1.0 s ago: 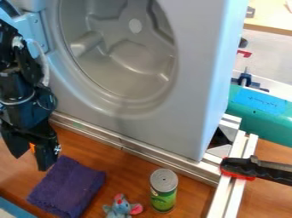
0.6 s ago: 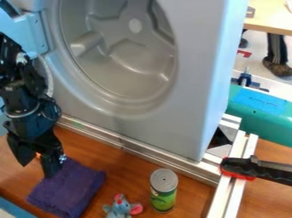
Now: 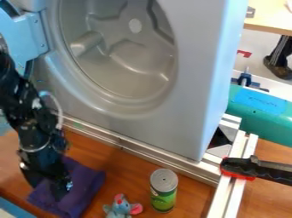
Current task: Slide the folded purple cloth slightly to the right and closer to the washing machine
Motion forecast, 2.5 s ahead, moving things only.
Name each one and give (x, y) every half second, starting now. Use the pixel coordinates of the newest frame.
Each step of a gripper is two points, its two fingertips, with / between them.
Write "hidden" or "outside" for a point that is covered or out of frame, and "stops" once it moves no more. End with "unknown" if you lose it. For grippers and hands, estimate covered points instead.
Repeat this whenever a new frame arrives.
folded purple cloth: (68, 187) (70, 186) (80, 177) (89, 167) stops
black robot gripper: (35, 188)/(57, 201) (38, 194)/(62, 205) (56, 180)/(80, 191) (64, 166)/(89, 175) (43, 142)/(71, 153) (35, 162)/(63, 167)

